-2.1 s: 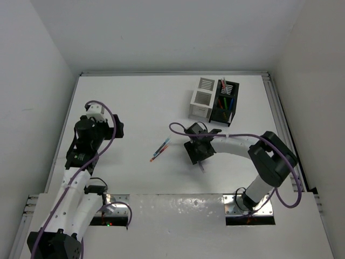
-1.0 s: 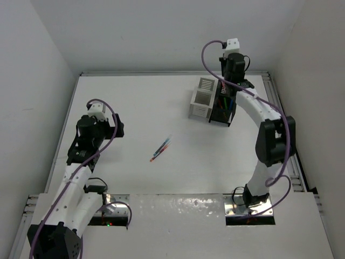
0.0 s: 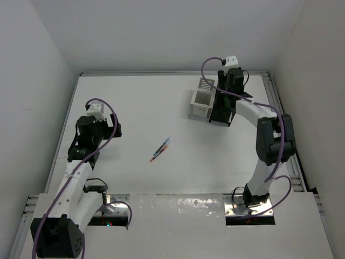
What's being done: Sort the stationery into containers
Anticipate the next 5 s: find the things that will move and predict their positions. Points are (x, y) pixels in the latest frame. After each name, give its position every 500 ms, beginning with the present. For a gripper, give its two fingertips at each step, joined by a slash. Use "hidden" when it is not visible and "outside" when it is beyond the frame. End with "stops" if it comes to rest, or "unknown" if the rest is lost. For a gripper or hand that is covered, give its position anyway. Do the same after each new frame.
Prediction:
blue pen: (162, 146) (162, 146) (162, 146) (162, 146) (162, 146) (162, 146) (159, 143) (155, 136) (164, 117) (187, 86) hidden
robot's left gripper: (100, 125)/(119, 124) (100, 125)/(120, 124) (106, 120)/(123, 126) (102, 125)/(118, 134) (105, 127)/(122, 135) (107, 126)/(124, 134) (106, 124)/(124, 132) (104, 124)/(122, 132) (103, 124)/(122, 132) (104, 125)/(122, 133) (113, 120)/(131, 129)
robot's right gripper: (225, 81)/(234, 79) (190, 99)/(194, 99) (176, 133)/(185, 134) (175, 132)/(185, 133) (164, 133)/(174, 134) (164, 136)/(172, 138) (164, 132)/(165, 133) (156, 127)/(157, 127) (149, 112)/(149, 111) (198, 56)/(199, 56) (230, 60)/(231, 59)

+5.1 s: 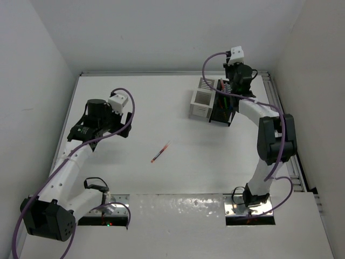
orange pen: (161, 152) (161, 152) (161, 152) (161, 152) (161, 152) (163, 152) (164, 138) (163, 124) hidden hidden hidden
robot's left gripper: (114, 119)/(131, 127) (116, 117)/(133, 124) (115, 115)/(133, 123) (99, 116)/(120, 118) (91, 118)/(113, 120) (88, 118)/(111, 119) (86, 118)/(110, 119) (91, 119)/(113, 121) (96, 118)/(118, 122) (97, 116)/(118, 119) (79, 118)/(100, 121)
robot's right gripper: (231, 61)/(232, 61) (227, 73)/(228, 73) (223, 74)/(237, 72) (178, 120)/(188, 123) (163, 140)/(171, 145) (166, 149)/(166, 149) (165, 145)/(165, 145) (200, 69)/(200, 69) (226, 69)/(226, 68) (227, 80)/(227, 80) (220, 77)/(236, 74)

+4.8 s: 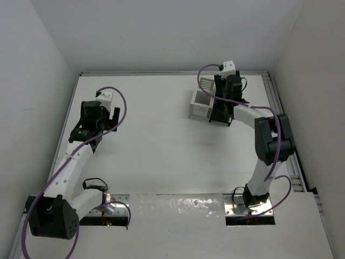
clear plastic ruler: (84, 156) (84, 156) (82, 155) (80, 154) (77, 153) (73, 151) (69, 149) (67, 150) (66, 151) (63, 151) (60, 150)
robot's left gripper: (90, 117)/(111, 120) (51, 127)/(73, 124) (43, 144)/(60, 150) (76, 153)/(83, 159) (78, 153)/(82, 157) (72, 148)/(78, 151) (71, 141)/(79, 144) (64, 144)/(81, 146) (60, 146)/(78, 146) (58, 146)/(75, 146) (61, 146)/(72, 145)
robot's right gripper: (221, 82)/(233, 80) (206, 80)/(223, 74) (188, 96)/(204, 87) (187, 102)/(202, 94) (189, 103)/(204, 94) (192, 100)/(208, 91) (194, 99)/(210, 90) (196, 101)/(213, 93) stops

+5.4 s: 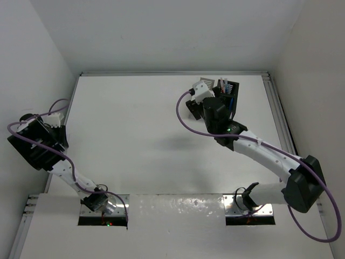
robot's left gripper: (61, 147)/(68, 146) (60, 147)/(65, 147) (60, 148)/(65, 147) (59, 147)/(64, 147) (58, 147)/(63, 146) (57, 145)/(61, 143) (55, 144)/(63, 140) (55, 144)/(63, 139) (53, 143)/(61, 138) (54, 141)/(62, 136) (56, 139)/(61, 136)

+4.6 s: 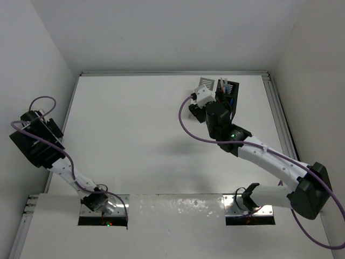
clear plastic ruler: (58, 147) (58, 146) (63, 138) (80, 110) (104, 98) (119, 107) (125, 113) (130, 109) (194, 68) (207, 74) (214, 81)
robot's left gripper: (54, 141)/(62, 136) (56, 139)/(61, 136) (58, 127)/(64, 124) (75, 88)/(81, 88) (117, 73)/(123, 77) (141, 93)/(145, 98) (144, 94)/(148, 100) (143, 93)/(150, 102) (129, 96)/(145, 109) (115, 105)/(134, 113) (114, 103)/(132, 111)
robot's right gripper: (202, 106)/(219, 97) (202, 106)/(219, 97) (198, 107)/(215, 98) (182, 90)/(199, 81) (168, 72)/(181, 67) (149, 79)/(156, 77) (146, 90)/(152, 89) (147, 92)/(147, 92) (200, 58)/(200, 58) (209, 60)/(209, 60) (211, 73)/(215, 72)

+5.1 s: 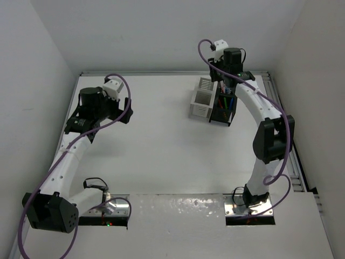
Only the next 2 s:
robot's left gripper: (114, 103)/(132, 111) (110, 103)/(129, 111) (99, 128)/(120, 131) (96, 125)/(118, 127) (96, 125)/(118, 127)
robot's right gripper: (211, 74)/(217, 71) (220, 70)/(241, 68) (243, 150)/(262, 159) (248, 156)/(265, 171) (249, 156)/(265, 171)

